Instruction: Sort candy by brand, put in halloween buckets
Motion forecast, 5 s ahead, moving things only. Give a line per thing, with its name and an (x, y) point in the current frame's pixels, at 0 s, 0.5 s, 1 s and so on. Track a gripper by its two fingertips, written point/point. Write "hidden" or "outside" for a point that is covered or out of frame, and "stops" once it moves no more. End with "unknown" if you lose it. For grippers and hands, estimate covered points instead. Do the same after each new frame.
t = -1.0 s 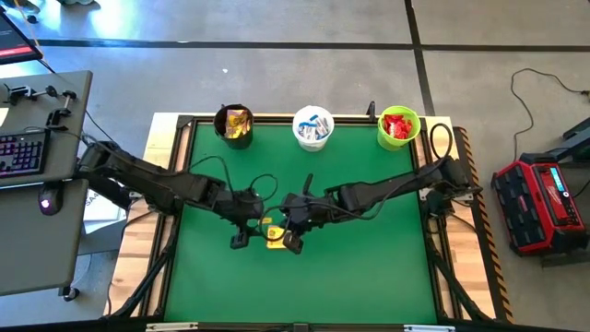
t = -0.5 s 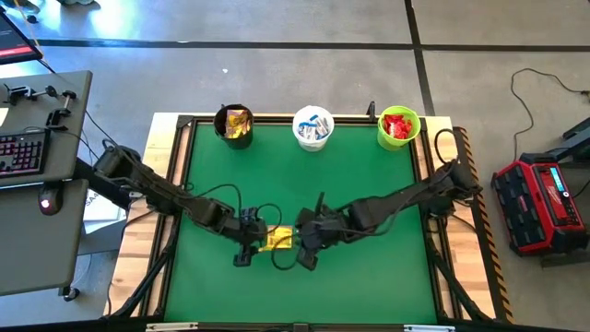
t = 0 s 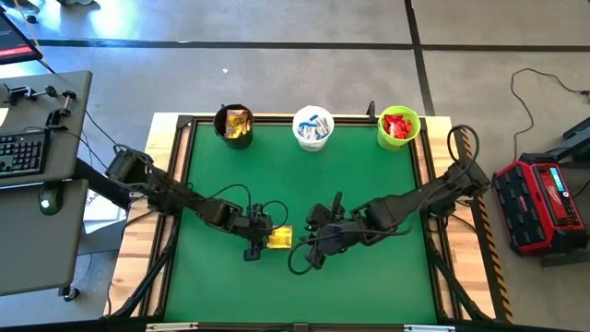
yellow candy packet: (279, 237) (281, 237) (277, 238) (261, 184) (245, 145) (235, 122) (234, 124) stops
robot's left gripper: (269, 231)/(269, 244) (271, 232)/(271, 243) (267, 236)/(267, 238) (253, 191)/(253, 192) (223, 144)/(223, 144) (226, 129)/(226, 129) (226, 130)/(229, 132) (231, 125)/(238, 129) (244, 126)/(244, 127) (253, 139)/(253, 139) (263, 152)/(263, 152)
robot's right gripper: (301, 238)/(305, 230) (304, 237)/(308, 229) (306, 237)/(309, 228) (309, 227)/(312, 219) (304, 211)/(309, 203) (299, 211)/(303, 204) (298, 205)/(302, 198) (301, 188)/(301, 188) (304, 188)/(304, 188) (332, 175)/(332, 175) (352, 172)/(352, 172)

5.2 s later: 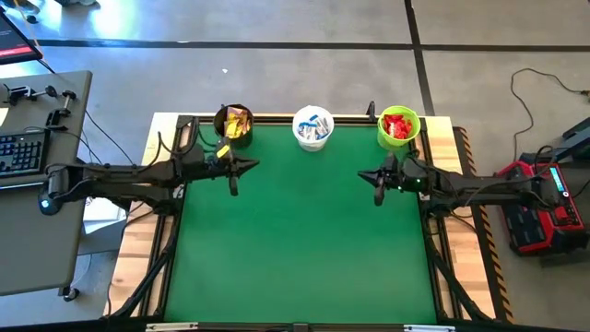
robot's left gripper: (260, 161)/(260, 161) (244, 174)/(244, 174) (232, 175)/(232, 175) (232, 173)/(232, 173) (226, 156)/(226, 156) stops
robot's right gripper: (357, 173)/(357, 173) (367, 170)/(367, 170) (368, 171)/(368, 171) (372, 165)/(372, 165) (380, 154)/(380, 154) stops

